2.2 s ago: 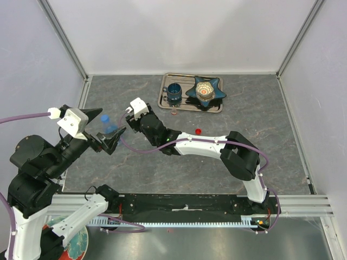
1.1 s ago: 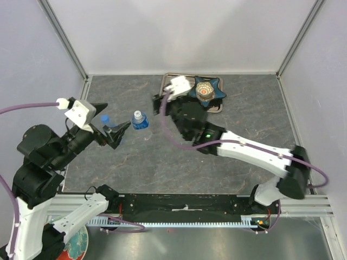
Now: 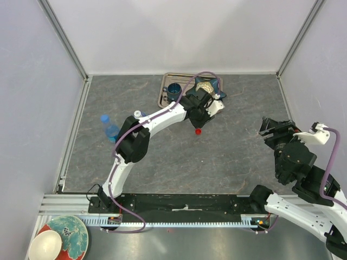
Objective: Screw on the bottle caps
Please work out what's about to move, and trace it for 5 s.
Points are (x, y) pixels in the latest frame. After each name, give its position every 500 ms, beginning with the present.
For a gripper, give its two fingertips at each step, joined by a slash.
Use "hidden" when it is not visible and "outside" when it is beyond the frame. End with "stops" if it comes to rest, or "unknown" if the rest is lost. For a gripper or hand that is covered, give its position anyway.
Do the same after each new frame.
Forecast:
red bottle cap: (198, 132) (198, 132) (198, 132) (198, 132) (198, 132) (200, 133) (191, 112) (184, 97) (187, 105) (189, 113) (191, 117)
robot's left gripper: (199, 124)/(202, 128) (198, 122)/(201, 131) (193, 119)/(196, 128) (196, 123)/(198, 132) (198, 129)/(199, 133) (201, 133)/(201, 133) (202, 107)/(202, 107) (185, 105)/(185, 105) (188, 109)/(188, 109) (191, 114)/(191, 114) (190, 114)/(190, 114)
robot's right gripper: (264, 116)/(275, 125) (260, 117)/(271, 125) (259, 117)/(270, 125) (257, 118)/(268, 125) (255, 118)/(266, 125) (255, 118)/(265, 125) (245, 118)/(253, 127) (204, 110)/(202, 120) (193, 105)/(186, 114) (192, 104)/(186, 112) (188, 107)/(184, 112)

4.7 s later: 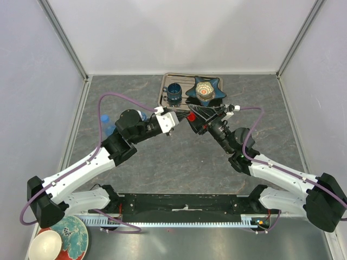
red bottle cap: (191, 116) (191, 118) (197, 117) (226, 112) hidden hidden hidden hidden hidden hidden hidden
clear plastic bottle: hidden hidden (175, 116) (175, 116) hidden hidden hidden hidden (194, 154) (192, 158) (195, 164)
robot's left gripper: (191, 114)/(191, 114) (190, 114)/(190, 114) (186, 110)/(190, 121) (166, 89)/(182, 106) (171, 107)/(185, 116) (170, 107)/(185, 115) (172, 111)/(186, 119) (192, 127)/(195, 132) (210, 152)/(212, 157) (207, 154)/(211, 168) (205, 145)/(209, 162)
robot's right gripper: (189, 106)/(184, 112) (188, 108)/(185, 112) (189, 110)/(188, 114) (221, 100)/(222, 103) (242, 101)/(244, 104) (243, 102)/(245, 104) (242, 103)/(244, 106) (242, 104)/(245, 107) stops

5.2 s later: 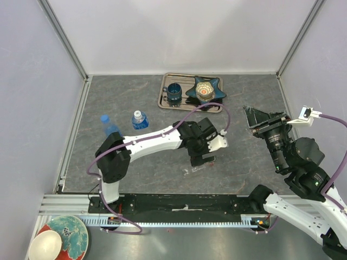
clear plastic bottle: (197, 168) (190, 171) (191, 169) (191, 167) hidden (183, 145) (178, 144) (167, 145) (167, 145) (165, 143) (162, 141)
robot's left gripper: (196, 148)/(200, 166) (189, 161)/(192, 178) (184, 165)/(186, 182) (186, 164)/(188, 176) (192, 133)/(195, 146) (182, 141)/(186, 156) (191, 145)/(190, 161) (177, 143)/(177, 160) (176, 144)/(176, 160) (175, 142)/(175, 157) (172, 140)/(173, 156)
robot's right gripper: (244, 105)/(247, 108) (243, 104)/(246, 107) (243, 104)/(246, 107) (241, 104)/(244, 107) (239, 104)/(243, 105) (232, 94)/(237, 93) (204, 113)/(208, 110) (183, 114)/(185, 112) (165, 126)/(168, 122) (168, 123)/(171, 119) (164, 122)/(167, 118)

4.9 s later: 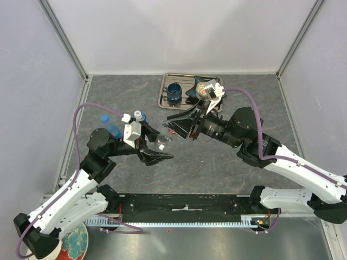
clear plastic bottle: (163, 141) (159, 140) (155, 138) (155, 138) (153, 139) (153, 139) (150, 137) (154, 141) (160, 147) stops
robot's left gripper: (173, 140)/(173, 156) (169, 139)/(170, 154) (166, 136)/(168, 150) (165, 137)/(167, 150) (165, 138)/(167, 152) (165, 139)/(167, 152) (162, 132)/(166, 145) (165, 139)/(167, 153) (172, 146)/(171, 161) stops
robot's right gripper: (164, 122)/(167, 118) (159, 121)/(163, 116) (151, 117)/(155, 113) (149, 119)/(153, 115) (148, 124)/(155, 120) (149, 125)/(156, 122) (158, 141)/(164, 137) (170, 115)/(177, 111) (161, 119)/(167, 115) (157, 131)/(162, 126) (157, 133)/(161, 128)

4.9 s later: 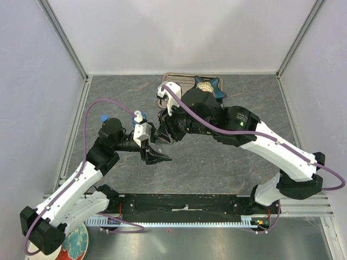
red bottle cap: hidden hidden hidden hidden hidden (164, 136) (162, 136) (160, 134) (159, 130) stops
robot's right gripper: (157, 133)/(161, 128) (156, 134)/(160, 128) (158, 137)/(162, 131) (157, 141)/(162, 134) (155, 143)/(162, 133) (151, 137)/(165, 119) (179, 144)/(188, 125) (164, 138)/(169, 120) (159, 140)/(162, 123) (159, 136)/(162, 121) (158, 135)/(162, 116)

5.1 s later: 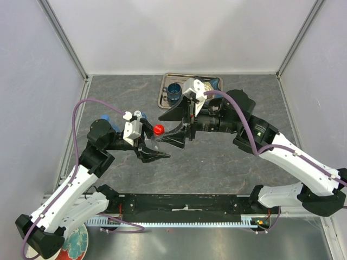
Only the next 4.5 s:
red bottle cap: (159, 129) (159, 129) (159, 129) (159, 129) (159, 126) (161, 116) (158, 114) (156, 115) (152, 110) (149, 105)
clear plastic bottle: (157, 141) (157, 141) (157, 141) (157, 141) (157, 139) (158, 130) (156, 128) (154, 128) (150, 125) (147, 120)
robot's left gripper: (171, 140)/(170, 155) (171, 140)/(170, 156) (171, 140)/(170, 156) (171, 140)/(170, 156) (170, 139)/(170, 155) (162, 123)/(168, 137) (159, 124)/(166, 135) (156, 125)/(164, 135) (158, 128)/(166, 138) (154, 118)/(162, 127)
robot's right gripper: (156, 137)/(159, 118) (155, 141)/(156, 124) (156, 137)/(157, 123) (155, 134)/(156, 126) (156, 133)/(156, 126) (158, 118)/(162, 113) (153, 118)/(158, 114) (152, 117)/(159, 114) (153, 118)/(161, 115) (154, 126)/(167, 121)

